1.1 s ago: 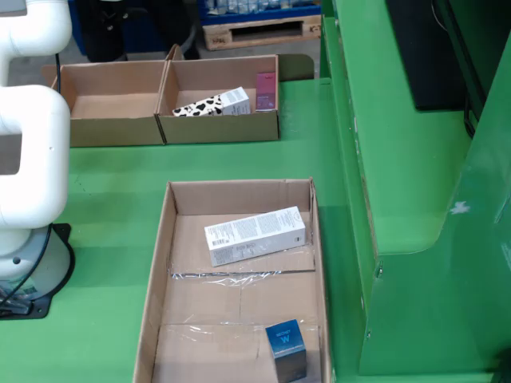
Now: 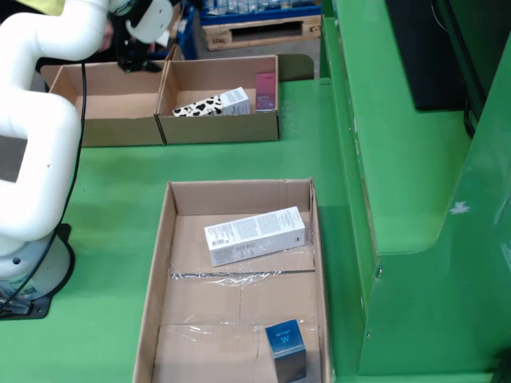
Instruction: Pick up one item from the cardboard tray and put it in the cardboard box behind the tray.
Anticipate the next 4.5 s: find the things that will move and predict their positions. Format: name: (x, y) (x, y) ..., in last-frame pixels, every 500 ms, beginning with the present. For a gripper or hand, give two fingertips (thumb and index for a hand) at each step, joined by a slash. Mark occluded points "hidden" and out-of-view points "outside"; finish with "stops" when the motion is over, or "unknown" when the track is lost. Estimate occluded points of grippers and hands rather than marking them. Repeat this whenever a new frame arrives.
open carton with white contents: (157, 29) (172, 34) (216, 26) (313, 22) hidden hidden hidden hidden hidden hidden
hand on the left: (110, 37)/(104, 49) outside outside (134, 41)/(126, 49) (230, 18)/(223, 26) (302, 18)/(295, 26) outside outside outside outside
robot's right gripper: (162, 59)/(198, 10) (139, 66)/(176, 21) (115, 62)/(154, 20) (91, 56)/(131, 16) stops

